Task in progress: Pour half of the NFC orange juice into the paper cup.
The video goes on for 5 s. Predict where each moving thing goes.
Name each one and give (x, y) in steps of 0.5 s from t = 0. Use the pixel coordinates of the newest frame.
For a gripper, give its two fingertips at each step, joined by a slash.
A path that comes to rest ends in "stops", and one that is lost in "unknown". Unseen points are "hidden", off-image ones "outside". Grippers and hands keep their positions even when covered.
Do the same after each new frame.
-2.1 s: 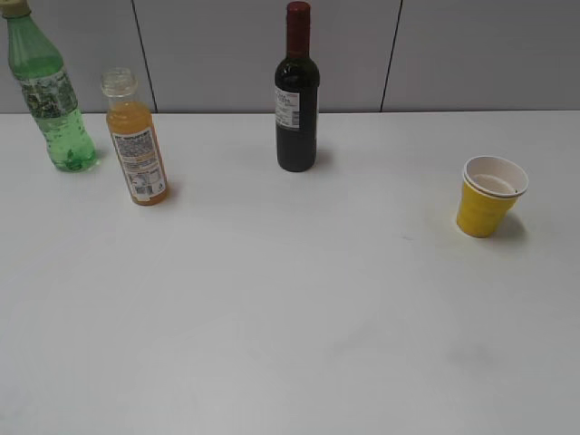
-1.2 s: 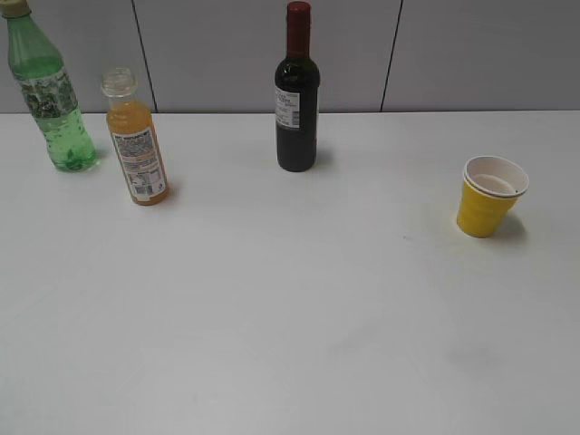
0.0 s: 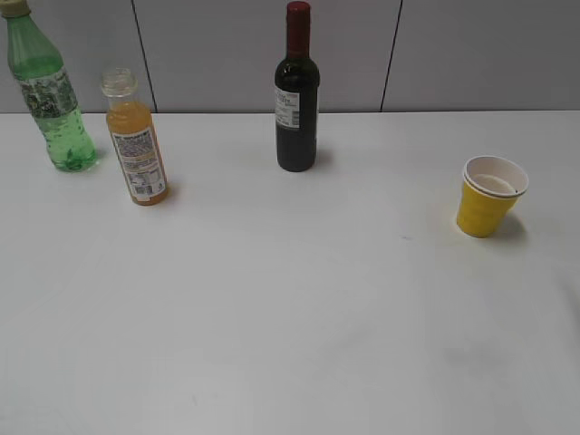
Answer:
yellow paper cup: (490, 196) (490, 196) (490, 196) (490, 196) (490, 196) (490, 196) (490, 196) (493, 195) (474, 191) (444, 186) (378, 192)
robot's right gripper: outside (563, 168)/outside (517, 218)/(574, 215) (499, 240)/(553, 239) (483, 244)/(533, 247) (474, 229)/(522, 231) (465, 214)/(510, 216) (467, 209)/(505, 211) (469, 208)/(502, 209) (418, 205)/(446, 193) (348, 222)/(362, 196)

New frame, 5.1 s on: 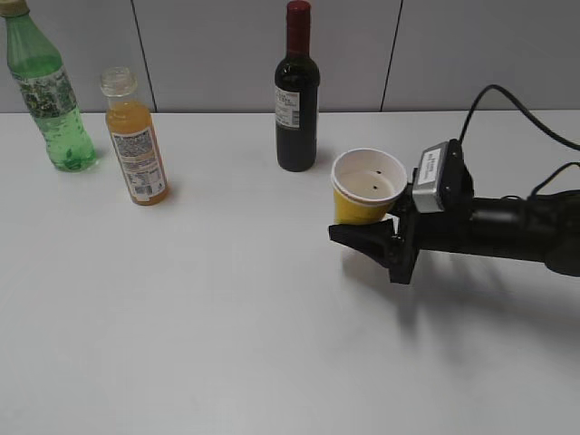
yellow paper cup: (367, 193) (291, 211) (278, 236) (268, 257) stops
robot's right gripper: (334, 222)/(347, 195) (260, 246)/(269, 214) (246, 280)/(253, 247) (246, 286)/(253, 255) (247, 296)/(257, 253) (299, 286)/(305, 247) (352, 240)/(360, 203) (428, 125)/(464, 100) (522, 75)/(574, 61) (529, 64)/outside (578, 104)/outside

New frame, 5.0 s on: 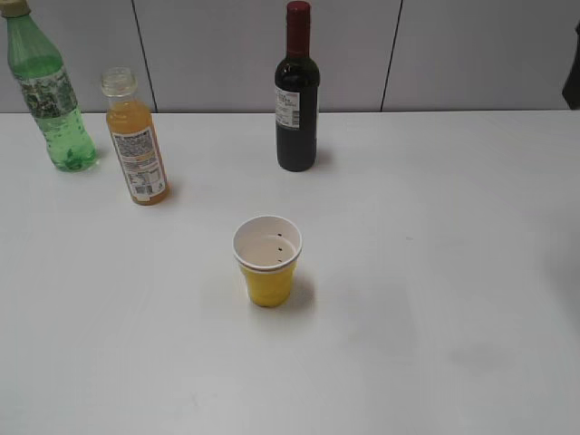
robot's right gripper: (578, 104)/outside outside outside outside stops

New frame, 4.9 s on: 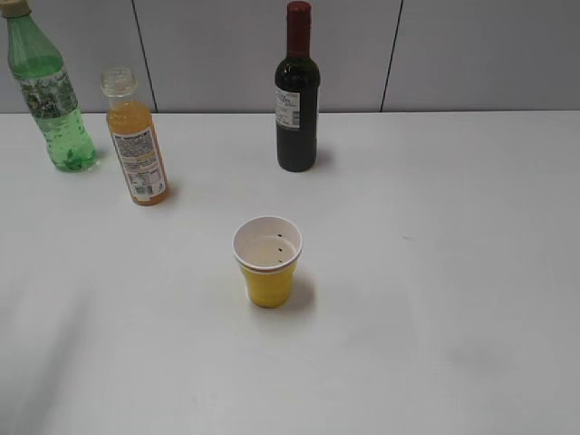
robot's left gripper: outside outside/(12, 73) (13, 107)/(67, 116) (54, 142)/(102, 149) (81, 160)/(125, 170) (98, 156)/(146, 167) (108, 146)/(154, 155) (120, 135)/(164, 145) (130, 140)/(173, 150) (134, 138)/(166, 145) (135, 140)/(164, 147)

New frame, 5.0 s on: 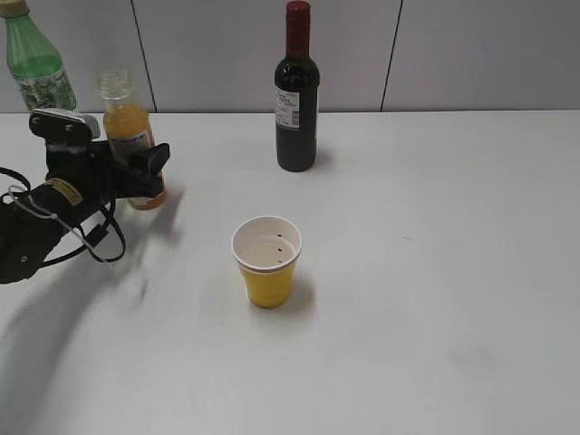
orange juice bottle: (132, 144) (96, 167) (104, 185) (116, 202) (128, 215) (141, 215) (152, 211) (156, 207) (159, 196) (164, 198) (165, 210)
robot's left gripper: (132, 142)/(162, 149) (96, 161)/(130, 167) (103, 183)/(141, 191) (117, 208)/(159, 215) (123, 219)/(166, 225) (121, 217)/(165, 228) (141, 195)/(182, 214) (142, 191)/(180, 217) (148, 176)/(182, 206) (152, 174)/(180, 209) (156, 182)/(177, 218)

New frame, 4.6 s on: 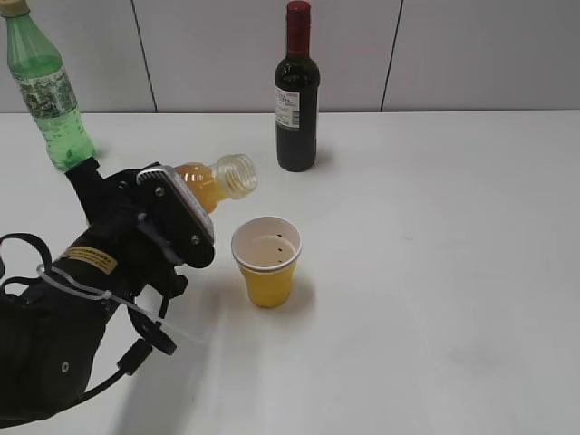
orange juice bottle: (166, 199) (165, 214) (169, 206) (170, 204) (167, 204) (165, 204) (162, 205) (162, 204) (162, 202) (158, 184) (148, 155)
robot's left gripper: (153, 174)/(179, 209) (155, 186)/(174, 223) (156, 180)/(173, 216) (160, 176)/(175, 213) (153, 178)/(167, 214) (153, 178)/(166, 215) (152, 177)/(165, 214) (152, 177)/(165, 214) (151, 177)/(169, 213) (140, 164)/(177, 191) (126, 145)/(172, 161)

